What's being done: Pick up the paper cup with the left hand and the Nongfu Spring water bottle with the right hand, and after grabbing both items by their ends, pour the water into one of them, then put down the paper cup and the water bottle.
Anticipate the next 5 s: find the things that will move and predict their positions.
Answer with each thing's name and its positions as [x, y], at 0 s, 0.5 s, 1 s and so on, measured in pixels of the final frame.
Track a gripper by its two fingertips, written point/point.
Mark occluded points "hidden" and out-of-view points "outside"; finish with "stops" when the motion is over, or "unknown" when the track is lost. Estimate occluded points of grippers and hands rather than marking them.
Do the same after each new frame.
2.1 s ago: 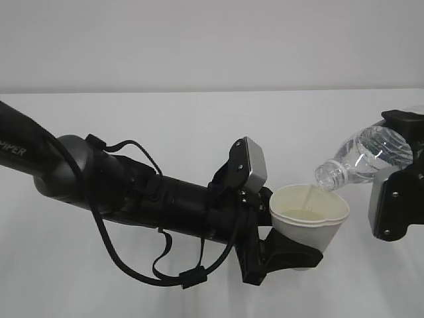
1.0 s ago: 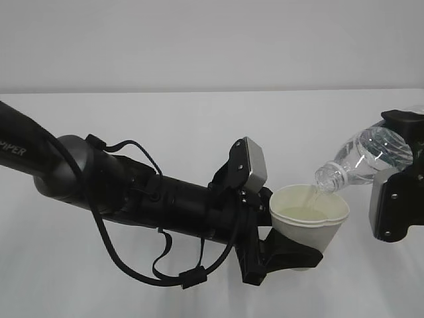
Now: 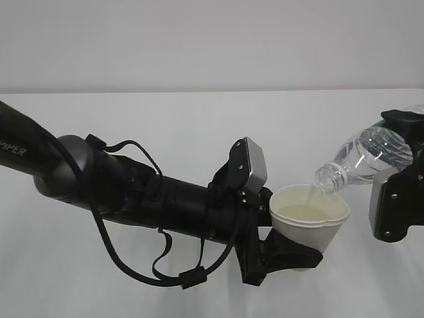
white paper cup: [307, 225] [307, 225] [307, 225] [307, 225] [307, 225] [307, 225] [307, 224] [307, 223] [306, 220] [304, 211] [301, 200]
clear water bottle with green label: [380, 150] [380, 150] [380, 150] [380, 150] [380, 150] [380, 149] [380, 148] [380, 147] [382, 143] [389, 129] [402, 110]
robot's left gripper: [302, 220]/[312, 247] [301, 221]/[312, 247] [301, 221]/[312, 247] [301, 221]/[312, 247] [301, 221]/[312, 247] [301, 221]/[312, 247] [301, 221]/[312, 247] [301, 221]/[312, 247] [300, 217]/[312, 243] [298, 207]/[311, 230] [294, 195]/[308, 217]
robot's right gripper: [383, 148]/[385, 118] [383, 148]/[385, 118] [383, 148]/[385, 118] [383, 148]/[385, 118] [383, 148]/[385, 118] [383, 148]/[385, 118] [383, 148]/[385, 118] [383, 148]/[385, 118] [379, 148]/[389, 118] [375, 143]/[396, 114] [376, 121]/[407, 99]

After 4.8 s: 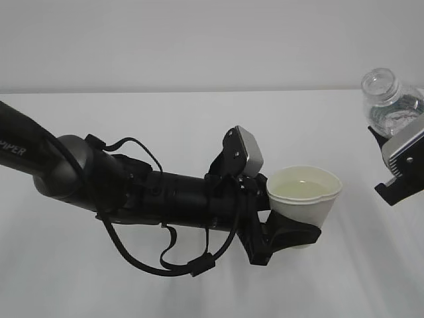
white paper cup: [302, 205] [297, 189] [293, 185] [291, 182] stops
clear water bottle with green label: [398, 116] [408, 99] [395, 114] [373, 131] [351, 138] [335, 143] [335, 145] [336, 148] [337, 152] [337, 156] [336, 158]
robot's left gripper: [297, 201]/[310, 224] [291, 185]/[306, 206] [285, 182]/[300, 204] [283, 176]/[299, 197] stops
robot's right gripper: [374, 131]/[403, 106] [374, 113]/[408, 98] [356, 130]/[386, 123] [338, 156]/[366, 148] [317, 157]/[341, 150] [306, 160]/[328, 156] [306, 160]/[328, 156] [308, 167]/[330, 163] [309, 172]/[334, 168] [306, 174]/[337, 167] [307, 183]/[339, 173]

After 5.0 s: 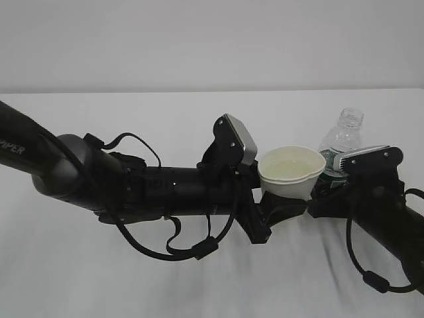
white paper cup: [290, 182] [286, 178] [273, 169] [226, 154] [185, 147] [162, 146] [150, 144] [142, 145] [136, 157] [136, 166] [136, 167]
robot's left gripper: [281, 177]/[297, 198] [277, 174]/[293, 194] [258, 164]/[276, 181] [216, 150]/[232, 163] [180, 146]/[195, 156] [153, 146]/[169, 156] [142, 146]/[158, 155] [139, 144]/[156, 153] [132, 159]/[150, 167] [132, 167]/[150, 175] [129, 164]/[153, 175]
robot's right gripper: [307, 182]/[339, 172] [323, 179]/[358, 169] [344, 188]/[382, 177] stops

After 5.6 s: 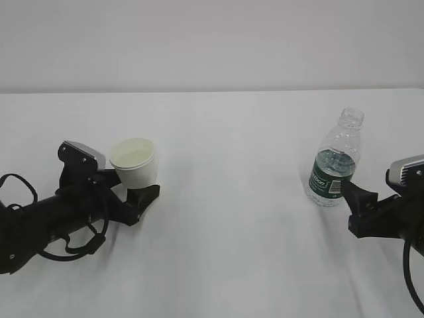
robot's left gripper: [124, 175]/[152, 187] [112, 184]/[140, 195] [94, 162]/[124, 169] [71, 112]/[104, 119] [26, 73]/[65, 79] outside/[13, 64] outside outside outside stops
robot's right gripper: [344, 189]/[382, 178] [353, 205]/[392, 193] [381, 159]/outside [411, 130]/outside [414, 51]/outside outside outside outside outside outside outside

